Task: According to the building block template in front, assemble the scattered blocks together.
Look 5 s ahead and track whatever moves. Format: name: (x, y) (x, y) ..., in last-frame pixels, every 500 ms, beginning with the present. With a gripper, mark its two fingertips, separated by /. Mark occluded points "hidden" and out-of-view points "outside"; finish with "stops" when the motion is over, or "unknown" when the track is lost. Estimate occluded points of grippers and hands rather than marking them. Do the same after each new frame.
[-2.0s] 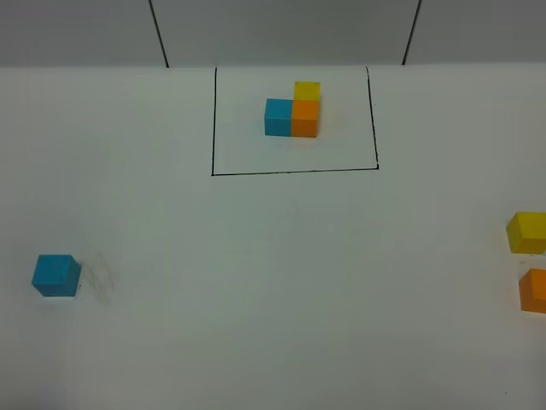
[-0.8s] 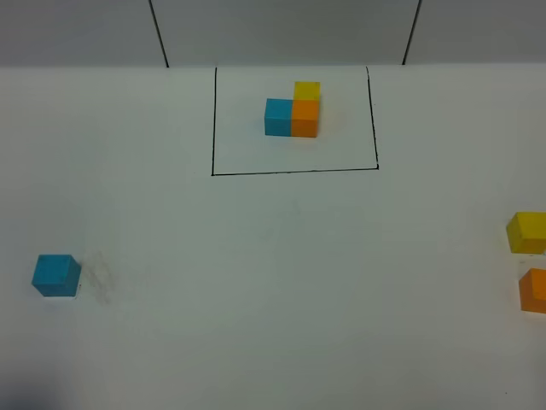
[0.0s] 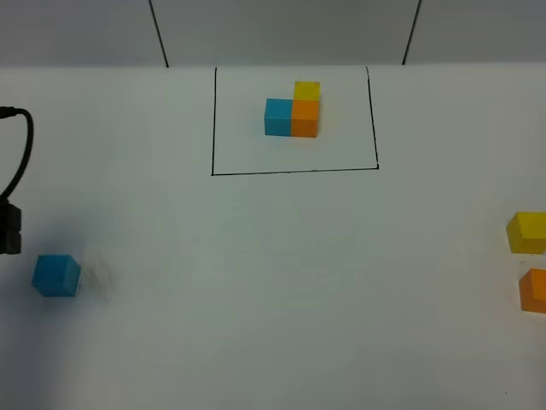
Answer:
blue cube: (56, 275) (56, 275) (56, 275) (56, 275) (111, 226) (220, 239) (292, 255) (297, 265) stops
left gripper: outside (62, 261)/(2, 267) (85, 276)/(20, 284) (78, 277)/(30, 282) (121, 220)/(100, 235) (219, 228)/(223, 258) (294, 243)/(288, 278) (297, 250)/(291, 285) (259, 218)/(253, 260) (109, 154)/(101, 177) outside

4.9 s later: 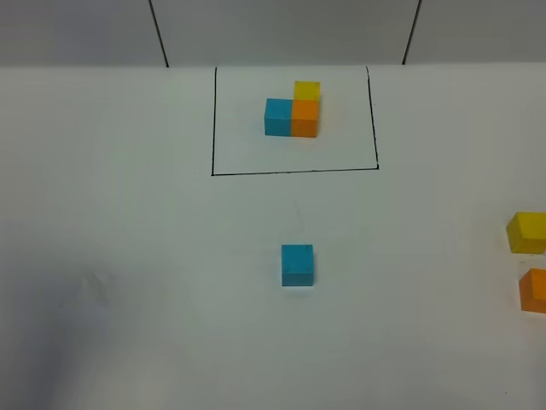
right gripper: outside outside outside outside outside outside outside outside (536, 267)/(544, 269) (514, 278)/(544, 280) (512, 294)/(544, 295)

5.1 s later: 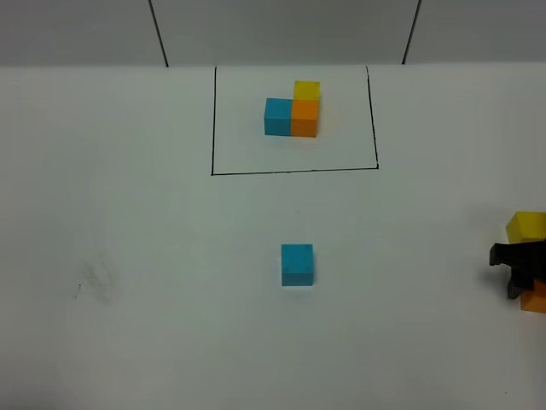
orange cube: (538, 290) (497, 282) (452, 271) (401, 255) (363, 253) (343, 260) (334, 259) (330, 263) stops
right gripper: (513, 296)/(544, 297) (480, 296)/(509, 279) (443, 289)/(464, 260) (400, 274)/(407, 241) (364, 270)/(366, 238) (345, 278)/(345, 245) (336, 277)/(336, 244) (332, 281)/(332, 248) (329, 286)/(330, 249) (382, 245)/(384, 211) (460, 183)/(464, 155)

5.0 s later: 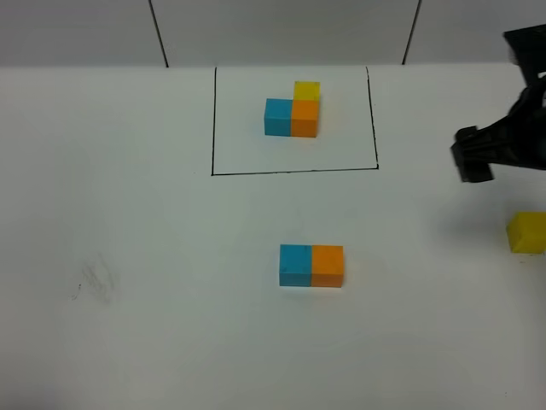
yellow cube: (528, 232) (528, 232) (528, 232) (528, 221) (485, 197) (403, 189) (355, 198) (337, 212) (332, 228) (329, 239) (329, 239)
right gripper: (466, 178)/(470, 150) (496, 203)/(526, 194) (504, 225)/(544, 224) (508, 224)/(544, 223) (466, 199)/(504, 200) (383, 190)/(425, 192) (335, 199)/(376, 200) (317, 214)/(357, 214) (313, 230)/(352, 231) (310, 242)/(349, 243) (310, 242)/(349, 243)

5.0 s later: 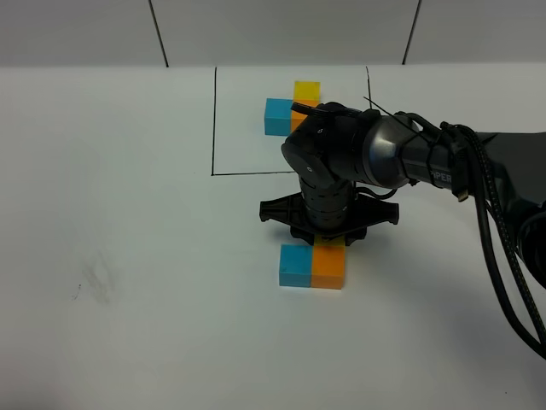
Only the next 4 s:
right gripper: (310, 242)/(349, 243) (293, 242)/(346, 243) outside outside outside outside outside outside outside

